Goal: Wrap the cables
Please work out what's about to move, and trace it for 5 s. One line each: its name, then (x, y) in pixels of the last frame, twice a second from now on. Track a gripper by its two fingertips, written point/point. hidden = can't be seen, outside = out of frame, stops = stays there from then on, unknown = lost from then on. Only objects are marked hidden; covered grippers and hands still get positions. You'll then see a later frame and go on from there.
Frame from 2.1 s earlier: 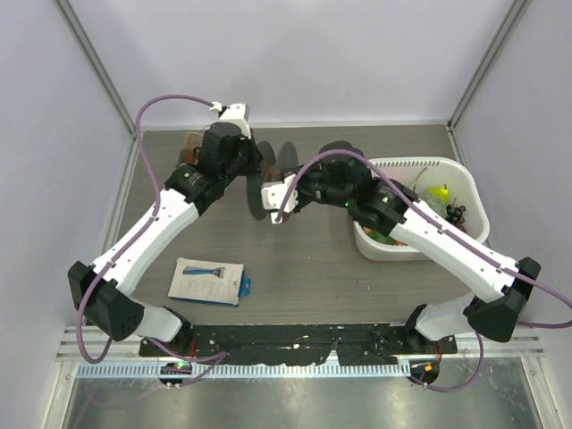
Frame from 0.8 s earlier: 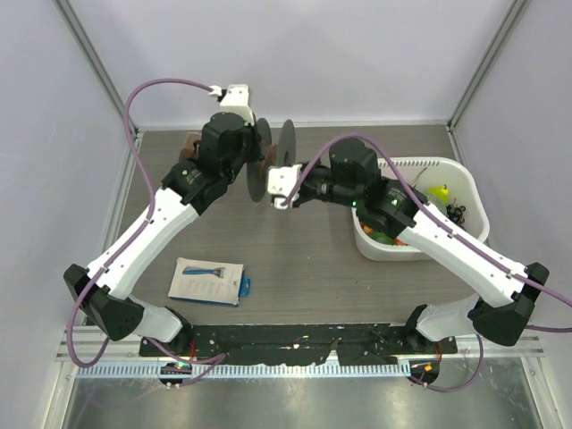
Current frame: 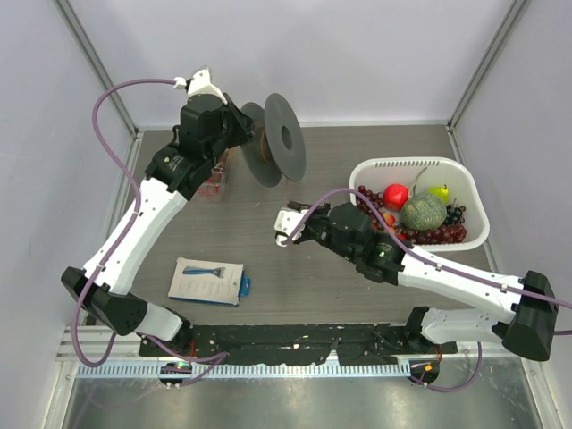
dark grey spool: (273, 140) (273, 128) (271, 134) (272, 153) (276, 146) (279, 108) (284, 108) (291, 122) (294, 123) (296, 124) (298, 129)
thin orange cable: (265, 147) (271, 152) (271, 161) (270, 165) (271, 151) (285, 150) (294, 154) (293, 160) (296, 162) (298, 162) (302, 167)
robot's left gripper: (248, 119)/(250, 118) (247, 107)/(248, 107) (244, 112)/(245, 112) (257, 133)/(259, 133) (259, 128)/(260, 128) (253, 81)/(255, 80) (260, 81)/(261, 81) (269, 95)/(271, 94) (272, 97)/(273, 97) (273, 97)/(274, 97) (275, 102)/(277, 101)
robot's right gripper: (289, 203)/(289, 203) (292, 195)/(292, 195) (292, 220)/(292, 220) (274, 218)/(274, 218) (290, 220)/(295, 201) (316, 238)/(323, 220) (306, 231)/(307, 217) (298, 218)/(296, 208) (289, 216)/(285, 207) (286, 210)/(283, 202) (286, 202)/(285, 199)

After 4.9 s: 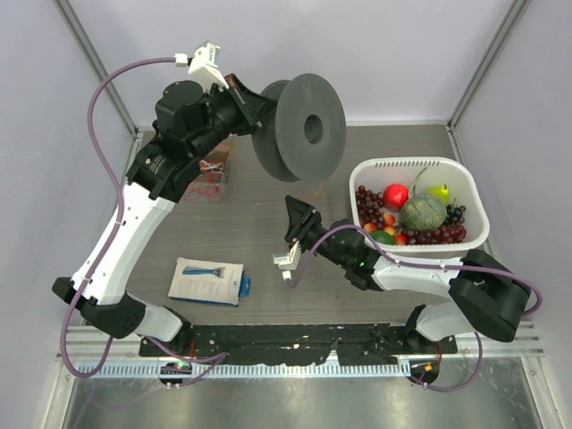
dark grey spool: (299, 129) (291, 132) (288, 156) (290, 168) (284, 174) (284, 177) (280, 183) (274, 199) (266, 212) (261, 210) (267, 213)
thin orange cable: (302, 167) (299, 169) (279, 160) (282, 163) (282, 164) (287, 169) (288, 183) hidden hidden hidden hidden
white basket of fruit: (419, 207) (419, 207) (419, 207) (419, 207) (419, 207) (419, 207) (419, 207) (419, 207) (418, 207) (407, 213) (407, 214)
robot's left gripper: (275, 102)/(277, 101) (270, 103)/(271, 102) (271, 130)/(272, 130) (277, 145)/(278, 145) (275, 151)/(276, 151) (274, 156)/(275, 157) (280, 173)/(281, 174) (284, 202)/(285, 203) (277, 227)/(277, 228) (275, 225)/(276, 225) (280, 226)/(281, 227)
robot's right gripper: (287, 203)/(285, 198) (283, 206)/(283, 206) (277, 199)/(277, 199) (263, 163)/(263, 163) (286, 123)/(286, 123) (308, 135)/(308, 135) (306, 158)/(306, 158) (293, 181)/(293, 181) (281, 201)/(281, 201) (277, 195)/(277, 195) (287, 207)/(287, 207)

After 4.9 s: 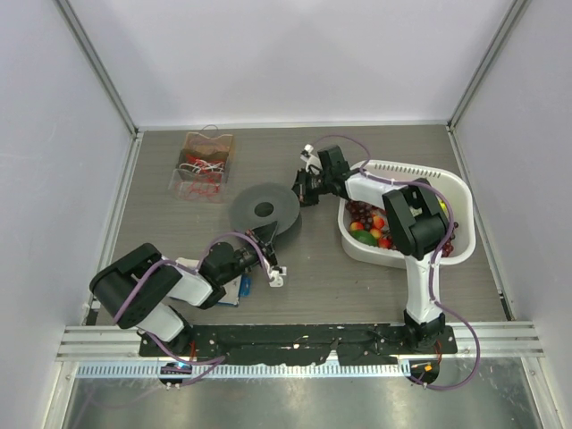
dark grey spool: (265, 213) (277, 213) (281, 213) (286, 214) (287, 216) (277, 213) (269, 208) (266, 209) stops
white basket of fruit: (407, 214) (408, 214) (419, 219) (431, 223) (440, 226) stops
robot's left gripper: (279, 225)/(279, 226) (292, 224)/(292, 225) (276, 218)/(276, 219) (286, 223)/(286, 223) (305, 228)/(305, 229) (290, 234)/(290, 235) (288, 220)/(287, 222) (291, 224)/(291, 230) (296, 233)/(294, 242) (299, 239)/(298, 248) (301, 240)/(300, 250)
robot's right gripper: (284, 205)/(284, 205) (298, 207)/(298, 207) (274, 197)/(274, 197) (284, 207)/(284, 207) (306, 211)/(306, 211) (288, 215)/(288, 215) (284, 201)/(284, 201) (282, 199)/(282, 199) (281, 197)/(281, 197) (281, 195)/(283, 196) (284, 192)/(289, 193)

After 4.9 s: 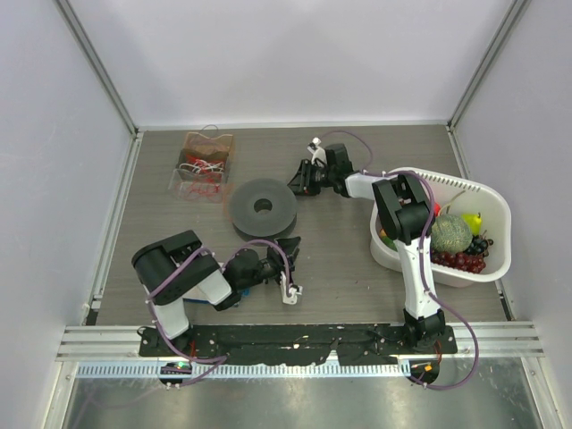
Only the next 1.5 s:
robot's left gripper: (301, 240)/(299, 250) (302, 242)/(301, 252) (310, 238)/(310, 250) (313, 177)/(326, 214)
robot's right gripper: (284, 192)/(288, 194) (289, 184)/(297, 186) (301, 157)/(313, 160) (321, 116)/(339, 113)

